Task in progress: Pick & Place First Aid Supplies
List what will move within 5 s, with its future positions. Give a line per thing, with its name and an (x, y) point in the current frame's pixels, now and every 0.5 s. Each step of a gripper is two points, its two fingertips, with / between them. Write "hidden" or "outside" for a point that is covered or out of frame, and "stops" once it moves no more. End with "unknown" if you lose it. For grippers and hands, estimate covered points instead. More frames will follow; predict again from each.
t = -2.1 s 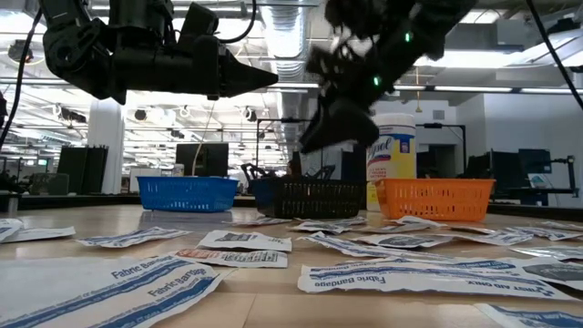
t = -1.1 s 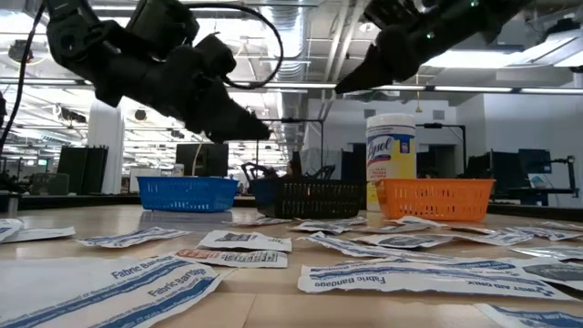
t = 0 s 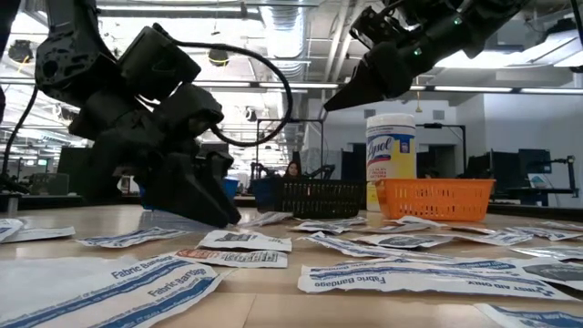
small blue and white packet: (261, 220) (256, 212) (252, 204) (201, 157) (190, 169) (196, 171) hidden hidden hidden hidden hidden
robot's left gripper: (233, 219)/(221, 222) (231, 227)/(230, 227) (237, 202)/(237, 202) (193, 156)/(193, 156) (184, 167)/(184, 167) (189, 167)/(189, 167) (186, 176)/(185, 176) (195, 173)/(193, 174) (215, 122)/(213, 119) (138, 158)/(126, 148) outside

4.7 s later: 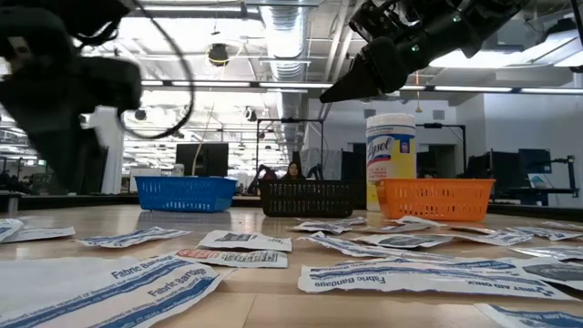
red and white ointment packet: hidden (9, 219) (7, 219) (85, 216) (116, 215) (118, 216) (117, 218) (121, 217) (150, 201) (235, 149) (250, 128)
white printed sachet: hidden hidden hidden (77, 220) (96, 220) (96, 220) (96, 220) (99, 220) stops
robot's left gripper: (61, 182)/(49, 167) outside outside (113, 210)/(113, 210) (120, 213)/(116, 212) (129, 209)/(120, 210) (113, 209)/(110, 208) (113, 216)/(110, 217) (150, 204)/(150, 204) (240, 146)/(240, 146) (247, 124)/(247, 123)
robot's right gripper: (320, 100)/(320, 100) (320, 101)/(321, 100) (321, 101)/(321, 100) (320, 101)/(321, 100) (320, 101)/(321, 100) (320, 101)/(321, 100) (321, 101)/(321, 101) (321, 100)/(321, 100) (320, 100)/(320, 99) (301, 111)/(298, 107) (259, 114)/(257, 109)

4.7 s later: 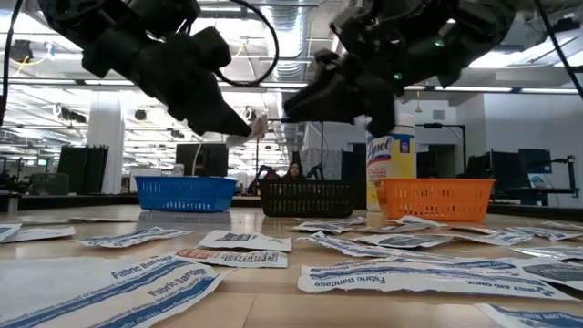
red and white ointment packet: (249, 132) (251, 126) (258, 115) (263, 107) (268, 110) (276, 110) (288, 102) (283, 100) (280, 97) stops
robot's left gripper: (247, 132)/(247, 131) (249, 121)/(249, 120) (253, 114)/(253, 114) (262, 101)/(262, 100) (262, 101)/(262, 100) (263, 107)/(262, 111) (264, 89)/(263, 96) (264, 88)/(262, 96) (264, 89)/(262, 97) (266, 83)/(265, 90) (266, 82)/(265, 89)
robot's right gripper: (284, 113)/(280, 107) (264, 129)/(261, 123) (284, 113)/(280, 110) (274, 109)/(270, 105) (277, 117)/(276, 116) (288, 110)/(288, 110) (295, 108)/(295, 108) (291, 104)/(291, 104) (288, 97)/(288, 97) (290, 99)/(290, 99) (293, 98)/(293, 98)

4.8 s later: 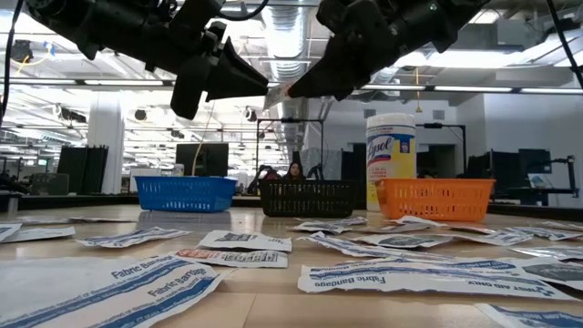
white printed sachet: (102, 220) (102, 220) (102, 220) (102, 220) (102, 220) (102, 220) (101, 219) (100, 219) (121, 216) (156, 216) (157, 216)
long wrapped bandage: (36, 221) (36, 221) (36, 221) (36, 221) (36, 221) (36, 221) (36, 221) (36, 221) (51, 220) (78, 220) (82, 220)
robot's left gripper: (266, 82)/(265, 89) (266, 83)/(265, 89) (266, 83)/(265, 89) (267, 79)/(267, 86) (269, 72)/(266, 73) (200, 156)/(186, 150) (108, 207)/(94, 207) (93, 216)/(79, 218) (108, 214)/(104, 215) (166, 190)/(163, 191) (158, 196)/(154, 199)
robot's right gripper: (290, 95)/(290, 95) (333, 126)/(333, 126) (438, 170)/(438, 170) (438, 180)/(438, 177) (363, 126)/(366, 124) (315, 97)/(317, 97) (318, 108)/(320, 108) (326, 127)/(328, 126) (312, 116)/(315, 116) (289, 119)/(291, 122) (254, 145)/(256, 149)

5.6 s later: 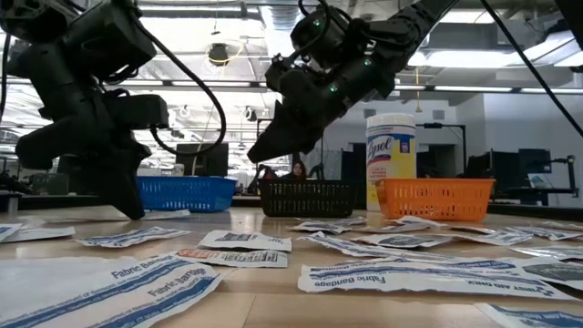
white printed sachet: (159, 215) (169, 215) (178, 216) (180, 216) (197, 204) (215, 184) (229, 165) (239, 158) (240, 162) (239, 163) (245, 170)
long wrapped bandage: (87, 220) (97, 219) (106, 219) stops
robot's left gripper: (128, 225)/(127, 225) (153, 210)/(153, 211) (170, 199)/(168, 201) (171, 209)/(167, 212) (174, 218)/(174, 219) (214, 175)/(214, 175) (224, 163)/(224, 163) (229, 156)/(229, 156) (230, 154)/(231, 156) (241, 154)/(238, 153) (240, 156)/(240, 156)

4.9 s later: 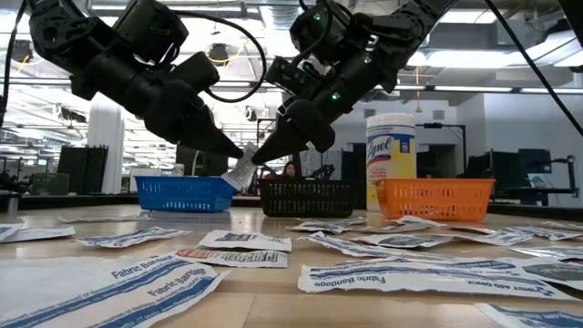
white printed sachet: (242, 168) (256, 179) (249, 169) (244, 162) (240, 156) (288, 143) (326, 132) hidden hidden hidden hidden
robot's left gripper: (240, 155)/(240, 155) (239, 157)/(239, 157) (235, 163)/(234, 162) (236, 163)/(234, 162) (236, 162)/(236, 162) (235, 164)/(235, 164) (234, 165)/(234, 165) (235, 161)/(234, 161) (238, 157)/(237, 157) (235, 158)/(234, 157) (228, 168)/(226, 167)
robot's right gripper: (254, 160)/(254, 160) (267, 173)/(267, 173) (260, 161)/(260, 161) (250, 150)/(250, 150) (255, 156)/(255, 156) (269, 162)/(269, 162) (378, 132)/(378, 132) (424, 169)/(425, 168) (387, 136)/(391, 132) (354, 142)/(351, 142) (361, 168)/(357, 170)

